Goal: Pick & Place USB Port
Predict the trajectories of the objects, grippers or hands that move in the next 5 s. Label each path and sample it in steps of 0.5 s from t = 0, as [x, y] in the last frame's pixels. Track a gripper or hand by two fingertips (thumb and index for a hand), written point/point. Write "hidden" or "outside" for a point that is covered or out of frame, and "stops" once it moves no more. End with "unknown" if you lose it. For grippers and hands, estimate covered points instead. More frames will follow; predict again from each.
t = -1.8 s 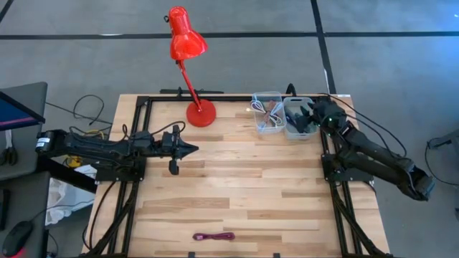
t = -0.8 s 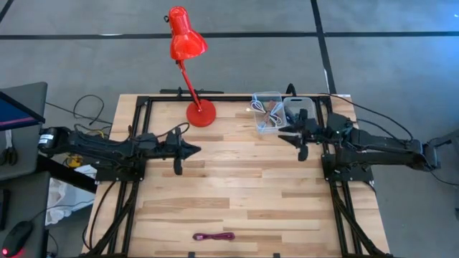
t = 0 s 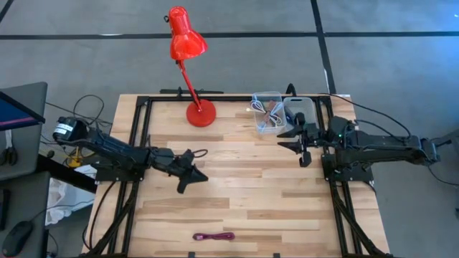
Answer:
maroon bundled USB cable: [214, 237] [214, 237] [214, 237] [214, 237] [214, 237] [214, 237] [214, 237] [214, 237] [215, 238] [217, 231] [226, 197]
robot's left gripper: [208, 179]/[208, 180] [214, 197]/[214, 200] [207, 208]/[208, 214] [215, 211]/[215, 217] [223, 210]/[223, 215] [213, 219]/[214, 224] [208, 221]/[210, 227] [207, 233]/[209, 240] [206, 234]/[209, 241] [209, 234]/[209, 235] [221, 207]/[221, 208]
robot's right gripper: [278, 142]/[278, 137] [271, 146]/[270, 140] stops

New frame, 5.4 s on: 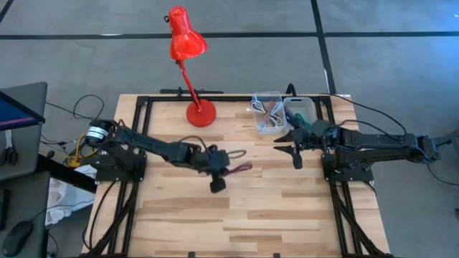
maroon bundled USB cable: [234, 171] [241, 159] [248, 148] [249, 143] [250, 145] [250, 145] [252, 143] [260, 135] [268, 127] [280, 121] [294, 116]
robot's left gripper: [228, 172]/[228, 172] [242, 152]/[242, 152] [245, 148]/[245, 148] [245, 148]/[245, 148] [245, 149]/[245, 149] [245, 148]/[245, 149] [245, 148]/[245, 148] [243, 147]/[243, 147] [219, 142]/[219, 143] stops
robot's right gripper: [274, 147]/[274, 142] [269, 155]/[268, 149] [260, 152]/[259, 146] [255, 141]/[255, 136] [255, 143]/[255, 138] [255, 146]/[254, 139] [255, 138]/[255, 137] [259, 133]/[259, 132] [276, 122]/[276, 121] [279, 117]/[279, 116] [300, 106]/[301, 105]

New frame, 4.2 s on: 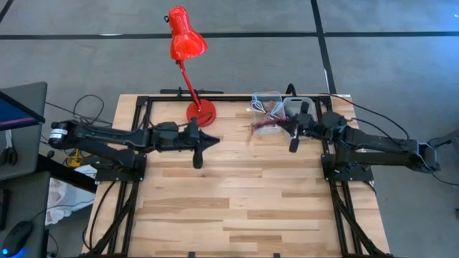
maroon bundled USB cable: [271, 124] [285, 119] [300, 113] [314, 108] [309, 114] stops
robot's left gripper: [219, 141]/[219, 142] [219, 138]/[220, 143] [217, 141]/[218, 146] [217, 142]/[218, 146] [217, 142]/[218, 146] [211, 139]/[211, 144] [194, 148]/[194, 152] [194, 149]/[194, 154] [189, 155]/[188, 160] [181, 157]/[180, 162] [180, 160]/[179, 165]
robot's right gripper: [277, 120]/[277, 120] [285, 112]/[286, 112] [310, 105]/[311, 104] [317, 106]/[317, 106] [313, 108]/[318, 106] [298, 113]/[302, 108] [306, 130]/[307, 123] [313, 134]/[313, 127] [312, 145]/[311, 139] [304, 149]/[303, 142] [303, 149]/[302, 142]

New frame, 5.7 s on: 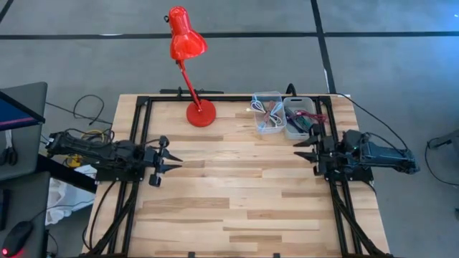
robot's left gripper: [183, 162]/[182, 166] [182, 169]/[181, 173] [181, 172]/[180, 176] [182, 173]/[180, 177] [174, 170]/[172, 174] [173, 169]/[172, 174] [176, 172]/[174, 177] stops
robot's right gripper: [294, 152]/[293, 146] [293, 155]/[292, 149] [292, 158]/[291, 152] [289, 159]/[288, 153] [291, 159]/[290, 153] [291, 157]/[290, 151] [291, 156]/[290, 151] [289, 159]/[288, 153] stops

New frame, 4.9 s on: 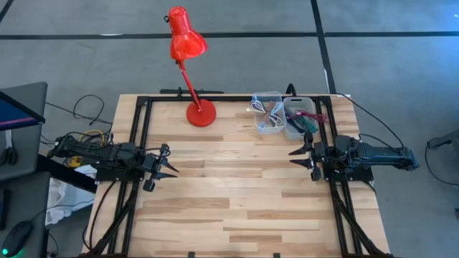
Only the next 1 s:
human hand: outside [0, 254]/[9, 246] [0, 246]/[10, 236]

